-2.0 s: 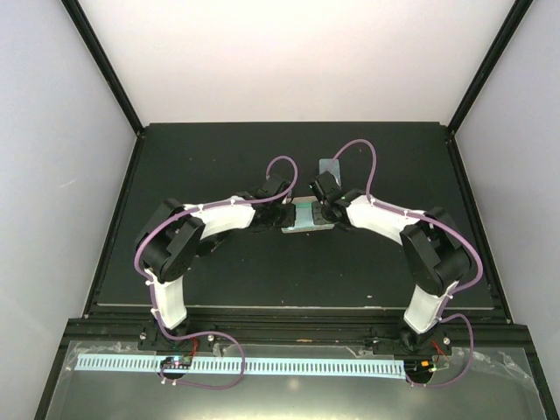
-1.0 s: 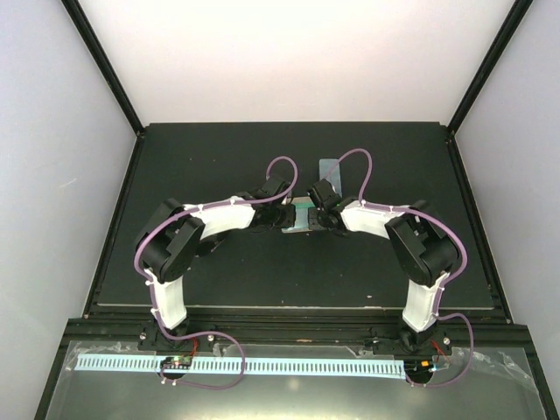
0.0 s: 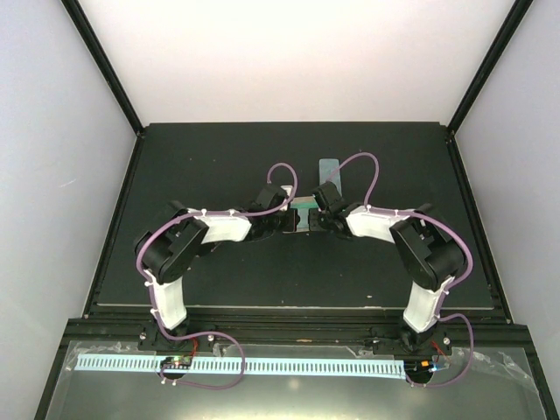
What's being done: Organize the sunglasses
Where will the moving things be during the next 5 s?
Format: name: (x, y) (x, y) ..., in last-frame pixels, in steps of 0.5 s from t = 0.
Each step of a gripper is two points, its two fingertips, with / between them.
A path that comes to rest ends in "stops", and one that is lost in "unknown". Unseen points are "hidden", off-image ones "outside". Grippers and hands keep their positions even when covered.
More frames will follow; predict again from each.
black sunglasses: (209, 236) (209, 236) (209, 236) (209, 236) (209, 236) (209, 236) (209, 236) (209, 236) (210, 235) (215, 228) (236, 221)
robot's left gripper: (298, 219)/(299, 219) (293, 218)/(294, 218) (289, 216)/(290, 216) (289, 216)/(289, 216) (286, 213)/(291, 213) (247, 208)/(259, 206) (168, 242)/(186, 227) (177, 255)/(186, 245) (187, 244)/(187, 244) (199, 234)/(199, 234) (238, 208)/(238, 208)
robot's right gripper: (314, 219)/(318, 219) (304, 214)/(307, 214) (308, 214)/(311, 214) (325, 213)/(330, 214) (329, 201)/(338, 203) (326, 210)/(336, 211) (303, 222)/(314, 221) (301, 224)/(311, 223) (302, 223)/(312, 223) (297, 221)/(311, 220) (279, 230)/(288, 221)

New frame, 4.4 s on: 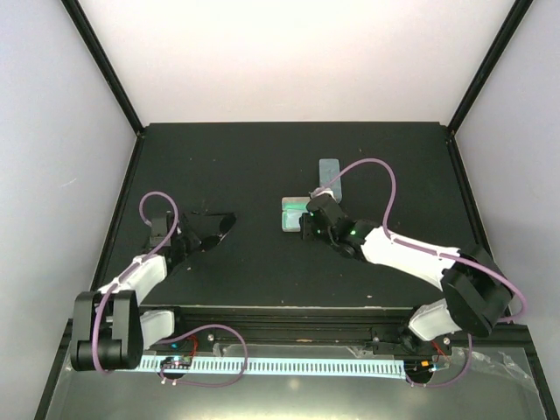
black sunglasses: (213, 229) (233, 222) (254, 215) (262, 213) (265, 214) (271, 217) (273, 221) (280, 225) (287, 213) hidden hidden
robot's left gripper: (195, 238)/(195, 238) (233, 210)/(233, 210) (252, 206)/(252, 206) (255, 207)/(256, 207) (253, 206)/(256, 205) (251, 196)/(255, 197) (268, 204)/(272, 204) (271, 205)/(274, 209) (203, 184)/(216, 183) (193, 202)/(206, 200) (202, 210)/(215, 209)
robot's right gripper: (300, 220)/(312, 220) (282, 229)/(293, 221) (274, 237)/(279, 225) (265, 230)/(267, 224) (270, 230)/(270, 230) (284, 232)/(284, 232) (276, 237)/(276, 237) (270, 227)/(270, 227) (294, 212)/(294, 212) (307, 222)/(307, 222) (309, 220)/(309, 220)

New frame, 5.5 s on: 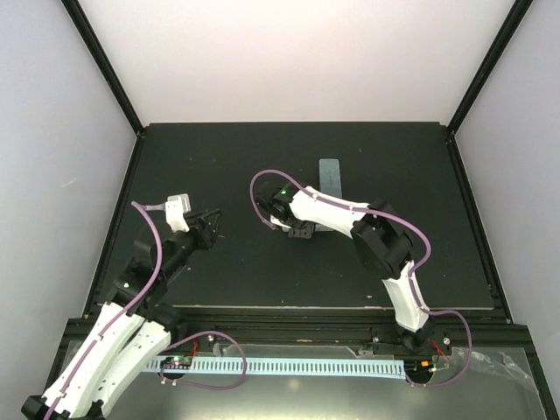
grey glasses case with green lining: (308, 214) (308, 214) (308, 214) (308, 214) (308, 214) (308, 214) (308, 214) (308, 214) (309, 216) (309, 223) (307, 227)
robot's left gripper: (207, 213)/(220, 211) (210, 215)/(222, 213) (211, 215)/(224, 214) (215, 217)/(228, 216) (222, 219)/(235, 218) (236, 225)/(249, 224) (268, 245)/(275, 245) (281, 239)/(283, 239) (285, 231)/(287, 231) stops
robot's right gripper: (312, 223)/(312, 223) (312, 227)/(312, 223) (314, 225)/(315, 219) (317, 220)/(318, 211) (317, 222)/(319, 210) (311, 198)/(325, 184) (316, 181)/(331, 178) (310, 188)/(324, 185) (309, 195)/(323, 193) (305, 209)/(318, 207) (303, 219)/(316, 216)

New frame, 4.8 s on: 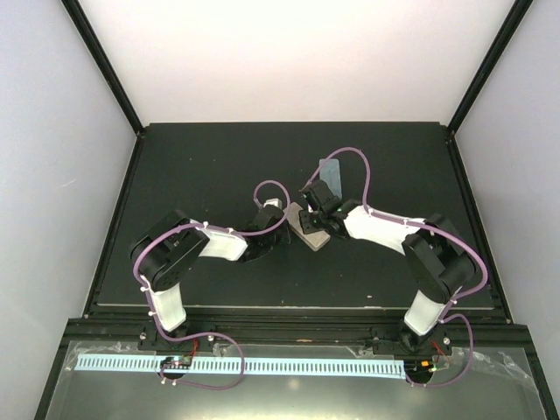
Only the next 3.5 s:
grey glasses case with green lining: (308, 227) (306, 227) (304, 227) (304, 211) (304, 193) (303, 183) stops
robot's left gripper: (287, 229)/(289, 229) (270, 218)/(278, 217) (244, 205)/(266, 206) (238, 211)/(261, 213) (226, 216)/(250, 217) (220, 218)/(245, 219) (219, 219)/(246, 219) (210, 218)/(241, 222)
robot's right gripper: (302, 220)/(313, 217) (300, 223)/(326, 213) (299, 237)/(323, 226) (304, 239)/(324, 232) (293, 202)/(314, 199) (294, 188)/(313, 188) (290, 198)/(317, 198) (317, 196)/(349, 197)

